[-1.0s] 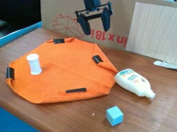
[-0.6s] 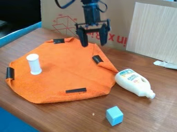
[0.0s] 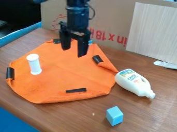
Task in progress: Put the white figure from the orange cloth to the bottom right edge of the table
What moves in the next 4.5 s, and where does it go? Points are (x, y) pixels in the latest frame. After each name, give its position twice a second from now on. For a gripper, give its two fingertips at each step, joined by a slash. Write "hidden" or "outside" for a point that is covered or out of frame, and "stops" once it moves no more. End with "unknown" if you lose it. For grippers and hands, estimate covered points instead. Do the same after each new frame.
white spool-shaped figure: (34, 64) (34, 64) (34, 64) (38, 65) (41, 65) (59, 74) (76, 95) (76, 116) (77, 112) (80, 113)
orange cloth with black tape: (62, 71) (62, 71) (62, 71) (63, 73) (64, 74) stops
black robot gripper: (66, 49)/(82, 56) (41, 48)/(54, 57) (30, 53)/(42, 61) (34, 56)/(43, 64) (37, 59)/(45, 66) (55, 70)/(62, 77) (74, 92)/(78, 101) (76, 114)/(76, 124) (77, 106)/(76, 118) (76, 103)/(76, 120)

